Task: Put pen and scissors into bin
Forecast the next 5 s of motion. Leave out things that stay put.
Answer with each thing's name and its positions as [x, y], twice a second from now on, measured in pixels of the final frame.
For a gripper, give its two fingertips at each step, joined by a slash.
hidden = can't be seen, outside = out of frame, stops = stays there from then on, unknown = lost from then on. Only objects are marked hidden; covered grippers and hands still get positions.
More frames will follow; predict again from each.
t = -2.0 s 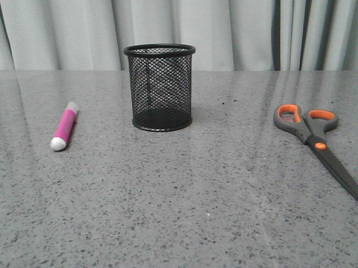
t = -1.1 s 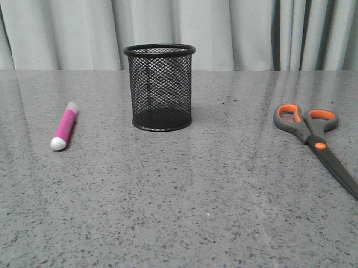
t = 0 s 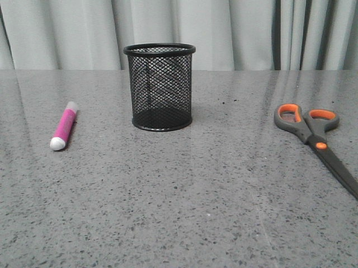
pink pen: [65, 126] [65, 126] [65, 126] [65, 126] [65, 126] [65, 126] [65, 126] [57, 126] [46, 124] hidden [171, 32]
left gripper: outside outside outside outside [0, 82]/[18, 78] [41, 106]/[67, 105] [54, 122]/[78, 123] [57, 122]/[74, 126] [50, 118]/[64, 123] outside [172, 24]/[183, 27]

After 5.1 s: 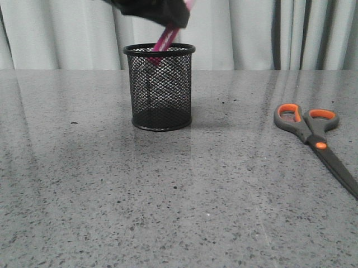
pink pen: [171, 32] [173, 60] [155, 75] [166, 75] stops
gray and orange scissors: [317, 141] [317, 141] [317, 141] [317, 141] [317, 141] [315, 140] [310, 137] [307, 61] [266, 0] [180, 2] [171, 16]
left gripper: [172, 24]/[183, 27] [167, 38]/[187, 39] outside outside outside outside outside outside outside outside outside
right gripper: outside outside outside outside [316, 118]/[350, 115] [293, 138]/[333, 135] [292, 139]/[320, 136] outside outside outside [163, 4]/[168, 3]

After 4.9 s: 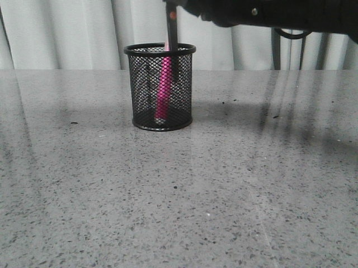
pink pen: [166, 75] [166, 75] [166, 75] [166, 75] [158, 75] [153, 75] stops
gray and orange scissors: [172, 11] [168, 35] [165, 42] [163, 46] [149, 51] [139, 55] stops
right gripper: [166, 0]/[171, 0] [154, 21]/[160, 16] [151, 29]/[157, 23] [148, 32]/[155, 27] [143, 26]/[153, 22] outside outside outside outside outside outside

